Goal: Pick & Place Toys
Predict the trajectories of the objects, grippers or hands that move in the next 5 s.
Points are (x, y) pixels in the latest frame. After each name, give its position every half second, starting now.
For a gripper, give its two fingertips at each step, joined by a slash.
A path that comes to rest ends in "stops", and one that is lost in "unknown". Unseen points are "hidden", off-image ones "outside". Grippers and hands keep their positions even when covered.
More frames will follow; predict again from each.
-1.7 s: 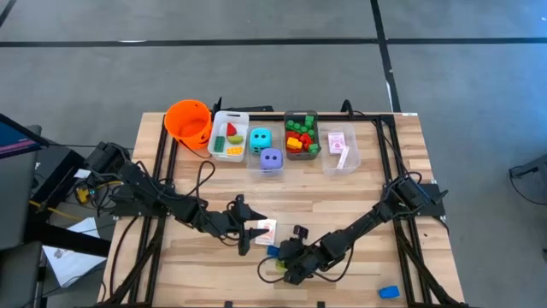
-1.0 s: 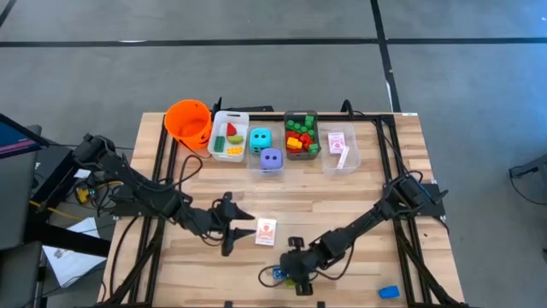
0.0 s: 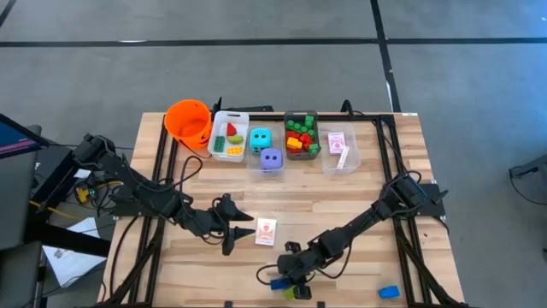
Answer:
dark blue flat brick: (279, 283) (275, 270) (271, 259) (269, 255) (274, 232) (263, 196) (242, 158) (233, 128) (235, 132) (235, 142) (235, 144)
robot's left gripper: (253, 220)/(255, 231) (254, 220)/(255, 231) (253, 220)/(255, 231) (253, 220)/(255, 231) (253, 222)/(254, 233) (239, 212)/(238, 223) (215, 189)/(211, 199) (219, 193)/(217, 204) (220, 192)/(218, 204) (228, 198)/(227, 209) (249, 207)/(249, 220)
robot's right gripper: (283, 281)/(283, 277) (281, 263)/(281, 262) (277, 253)/(277, 253) (274, 254)/(274, 254) (281, 235)/(281, 235) (286, 198)/(286, 198) (256, 167)/(256, 167) (241, 121)/(241, 121) (238, 124)/(239, 120) (245, 174)/(245, 162) (297, 233)/(298, 220)

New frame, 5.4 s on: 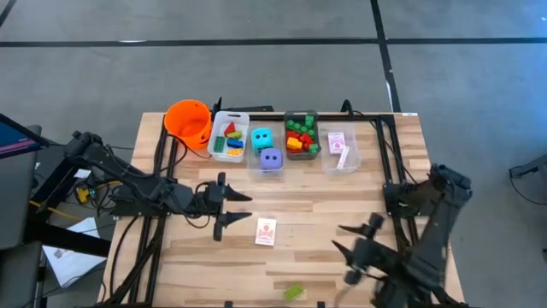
blue rounded block: hidden (389, 292) hidden hidden hidden hidden hidden hidden hidden (382, 281) (378, 272)
robot's left gripper: (252, 200)/(252, 213) (267, 209)/(267, 221) (273, 216)/(271, 228) (273, 209)/(272, 221) (270, 195)/(269, 207) stops
robot's right gripper: (331, 238)/(337, 225) (351, 267)/(355, 252) (378, 292)/(384, 281) (386, 300)/(386, 300) (382, 306)/(382, 306) (390, 301)/(390, 301) (396, 303)/(396, 303) (396, 303)/(396, 303) (393, 302)/(393, 302) (399, 294)/(399, 294) (391, 279)/(391, 279)

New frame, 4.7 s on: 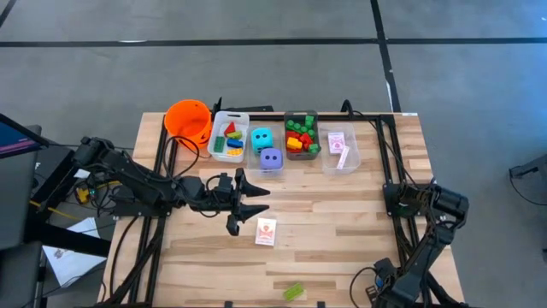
blue rounded block: (382, 281) (375, 267) (368, 253) (362, 239) stops
robot's left gripper: (270, 193)/(269, 206) (270, 193)/(269, 206) (270, 193)/(269, 206) (270, 192)/(269, 205) (271, 193)/(270, 206) (272, 191)/(271, 203) (273, 184)/(274, 196) stops
robot's right gripper: (398, 287)/(398, 287) (389, 276)/(389, 276) (389, 279)/(389, 279) (379, 265)/(379, 265) (337, 249)/(337, 248) (322, 224)/(325, 216) (370, 211)/(371, 199) (372, 222)/(372, 214) (370, 241)/(370, 231) (363, 242)/(364, 224) (360, 246)/(360, 228)

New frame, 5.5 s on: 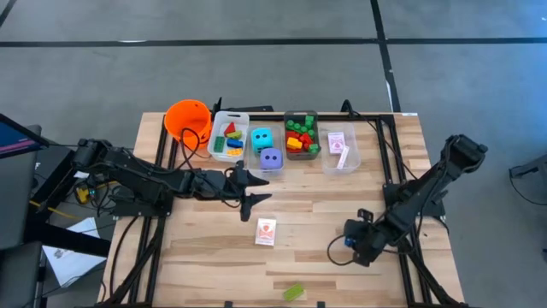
blue rounded block: (354, 240) (322, 205) (300, 183) (294, 168) (289, 153) (293, 134) (297, 132) stops
robot's left gripper: (270, 183)/(272, 194) (255, 163)/(258, 176) (251, 164)/(254, 174) (260, 167)/(264, 177) (263, 169)/(268, 180) (260, 166)/(264, 180) (258, 169)/(263, 183) (257, 196)/(256, 214) (263, 202)/(261, 220) stops
robot's right gripper: (349, 244)/(350, 237) (316, 202)/(319, 194) (294, 188)/(296, 179) (279, 186)/(280, 178) (281, 162)/(284, 155) (294, 125)/(298, 120) (284, 139)/(297, 123) (288, 212)/(289, 188) (310, 276)/(301, 253) (305, 290)/(293, 269) (301, 299)/(288, 277)

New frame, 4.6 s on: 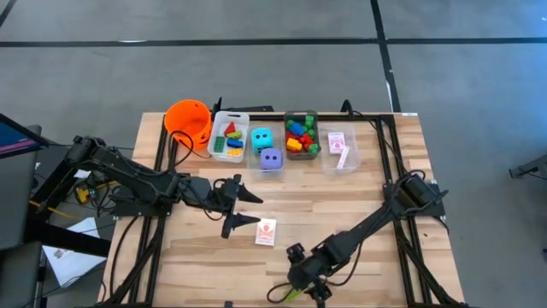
lime green flat brick: (293, 292) (293, 291) (293, 290) hidden hidden hidden (284, 175) (279, 172) (271, 168) (269, 170) (266, 170)
robot's left gripper: (263, 203)/(261, 220) (263, 203)/(261, 220) (263, 203)/(261, 220) (262, 206)/(260, 223) (262, 207)/(259, 224) (261, 177)/(265, 193) (261, 158)/(266, 169) (262, 162)/(267, 172) (262, 161)/(268, 170) (263, 160)/(268, 168) (265, 165)/(266, 167)
robot's right gripper: (304, 291)/(292, 270) (301, 299)/(288, 277) (298, 305)/(287, 284) (293, 300)/(284, 283) (291, 286)/(287, 279) (294, 240)/(292, 233) (284, 187)/(284, 180) (277, 169)/(277, 162) (266, 172)/(266, 165) (262, 177)/(262, 170) (261, 175)/(261, 167)

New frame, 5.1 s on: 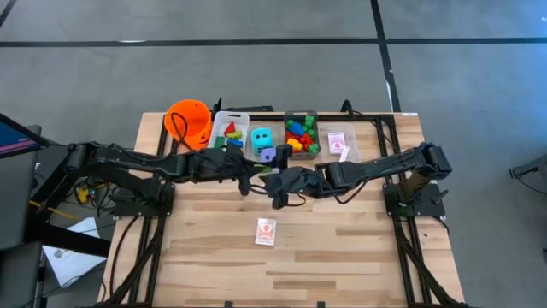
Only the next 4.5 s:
lime green flat brick: (265, 169) hidden hidden hidden (220, 148) stops
red and white card box: (266, 232) (266, 232) (266, 232) (266, 232) (266, 232) (266, 232) (266, 229) (267, 225) (268, 221) (268, 219)
robot's left gripper: (264, 166)/(265, 168) (235, 142)/(237, 143) (224, 131)/(226, 133) (221, 129)/(230, 135) (252, 183)/(252, 196) (253, 221)/(254, 228) (267, 238)/(267, 238) (262, 230)/(262, 230) (264, 223)/(264, 223) (266, 224)/(266, 224)
robot's right gripper: (260, 175)/(260, 163) (256, 176)/(258, 161) (257, 170)/(261, 156) (259, 172)/(262, 159) (277, 203)/(278, 189) (279, 228)/(275, 215) (276, 220)/(272, 208) (274, 213)/(270, 202) stops

